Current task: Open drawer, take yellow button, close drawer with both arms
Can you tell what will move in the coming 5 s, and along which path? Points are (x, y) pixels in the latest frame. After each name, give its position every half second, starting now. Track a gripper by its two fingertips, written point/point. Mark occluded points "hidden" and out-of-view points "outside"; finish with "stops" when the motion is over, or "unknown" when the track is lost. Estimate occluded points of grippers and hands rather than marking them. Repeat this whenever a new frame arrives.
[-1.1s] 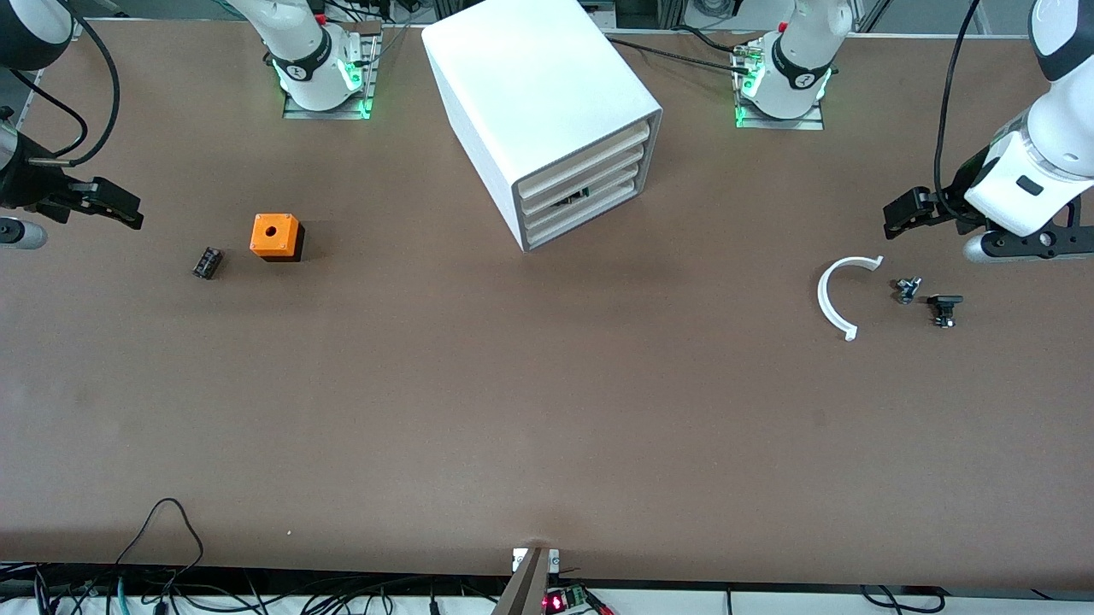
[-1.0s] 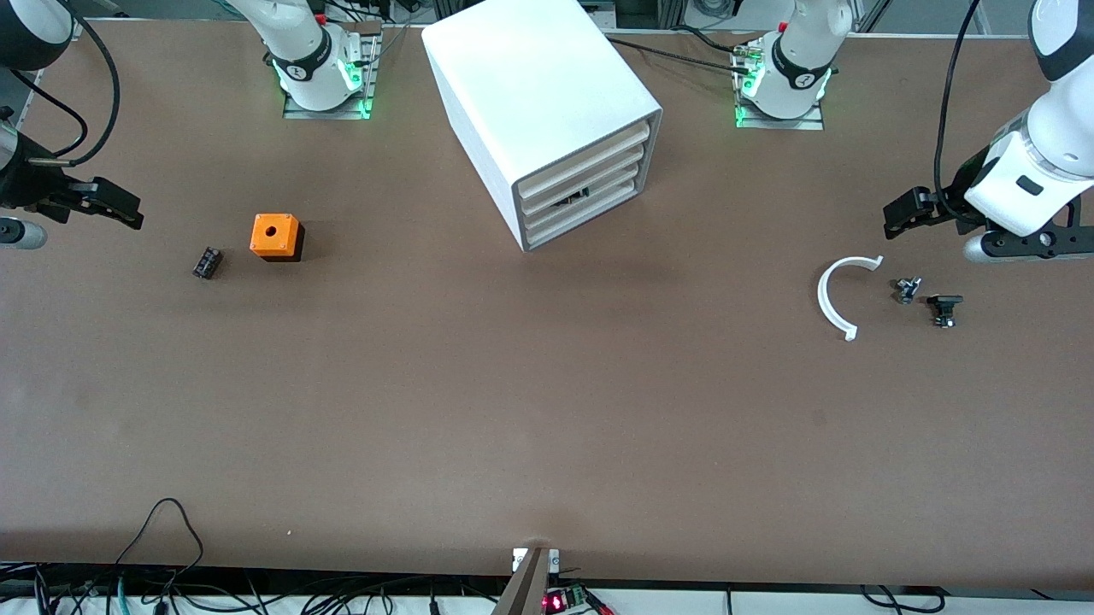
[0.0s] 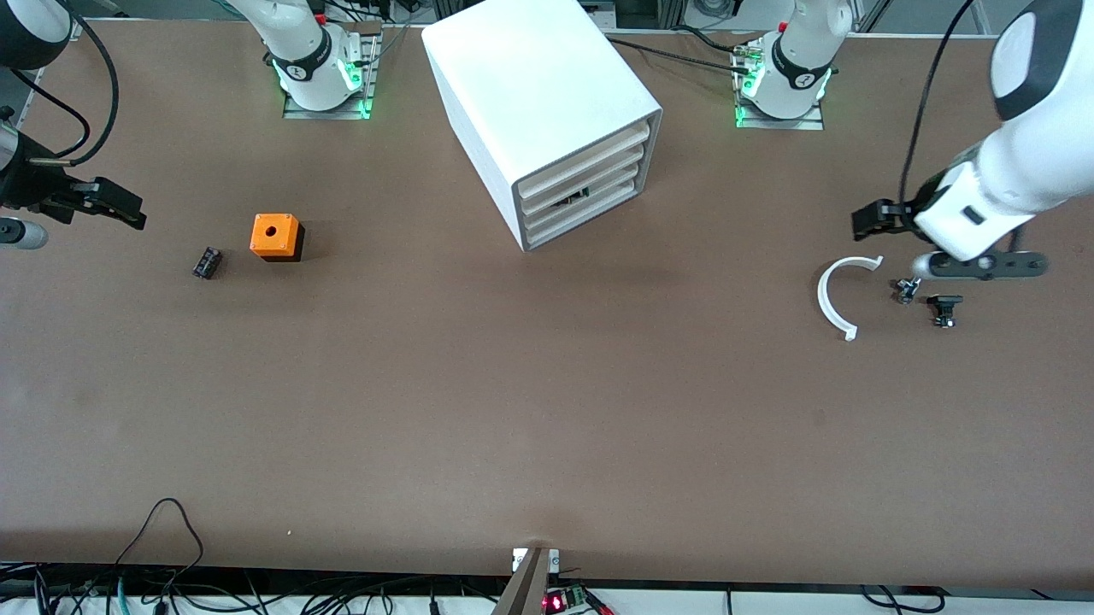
white drawer: (557, 103) (557, 103) (557, 103) (557, 103) (565, 114) (606, 180) (616, 198) stops
robot's left gripper: (858, 235)/(921, 234) (737, 224)/(776, 226) (642, 175)/(669, 182) (600, 152)/(629, 162) (605, 153)/(620, 160) (658, 221)/(664, 223) (727, 264)/(754, 278) (887, 238)/(941, 255) (917, 213)/(987, 212) stops
robot's right gripper: (73, 217)/(139, 223) (75, 220)/(141, 226) (76, 222)/(143, 227) (132, 246)/(188, 245) (188, 275)/(242, 268) (287, 300)/(341, 281) (401, 285)/(450, 251) (569, 253)/(601, 207) (598, 238)/(615, 190) (596, 251)/(605, 204) (597, 250)/(604, 209)

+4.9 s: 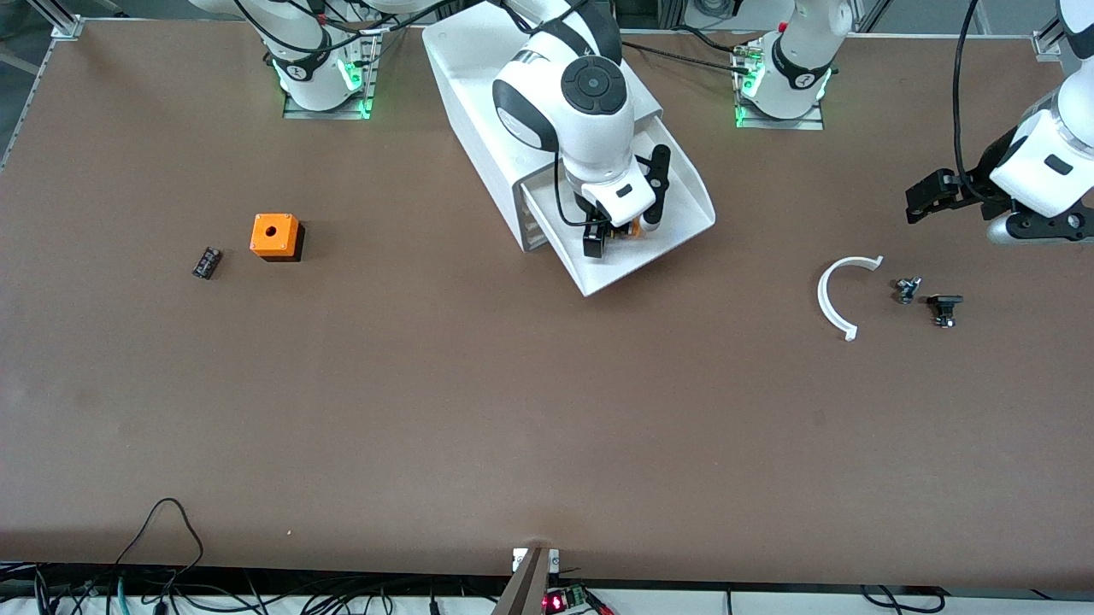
white drawer: (617, 200) (617, 200) (617, 200) (617, 200) (617, 200) (608, 186) (588, 153) (568, 121) (559, 106) stops
yellow button with black body: (615, 224) (615, 224) (591, 235) (468, 294) (337, 349) (313, 346) (309, 343) stops
robot's left gripper: (911, 217)/(980, 214) (911, 218)/(980, 214) (911, 218)/(980, 214) (902, 222)/(968, 219) (780, 298)/(824, 291) (685, 292)/(725, 275) (631, 245)/(671, 225) (594, 201)/(635, 182) (579, 179)/(620, 160) (636, 235)/(676, 214) (847, 247)/(903, 240)
robot's right gripper: (595, 252)/(604, 207) (601, 240)/(604, 220) (591, 239)/(596, 218) (443, 306)/(462, 286) (324, 334)/(347, 326) (284, 334)/(306, 332) (297, 332)/(317, 329) (282, 333)/(309, 328) (239, 330)/(291, 325) (237, 316)/(295, 312) (156, 276)/(225, 278)

